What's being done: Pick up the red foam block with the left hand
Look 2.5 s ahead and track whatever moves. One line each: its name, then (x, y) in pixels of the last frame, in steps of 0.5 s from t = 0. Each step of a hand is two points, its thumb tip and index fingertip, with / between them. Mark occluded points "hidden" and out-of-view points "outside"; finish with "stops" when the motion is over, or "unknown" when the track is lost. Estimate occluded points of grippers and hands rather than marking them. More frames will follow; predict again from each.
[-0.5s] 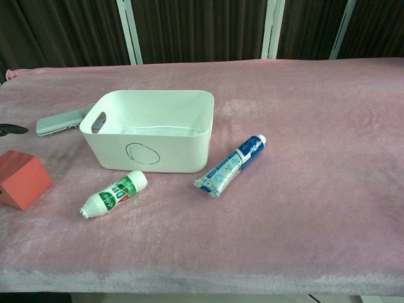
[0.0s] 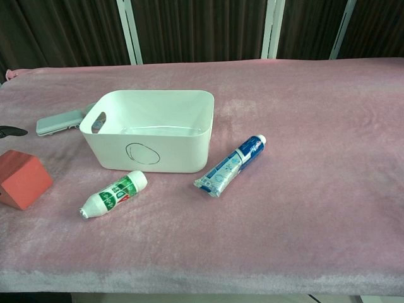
red foam block: (18, 179) (18, 179) (14, 156) (39, 65) (128, 75) (179, 130)
left robot hand: (1, 193)/(28, 133) (11, 196)/(35, 140) (6, 172)/(24, 129) (35, 83)/(45, 31) (125, 92)/(134, 30) (97, 88)/(107, 20)

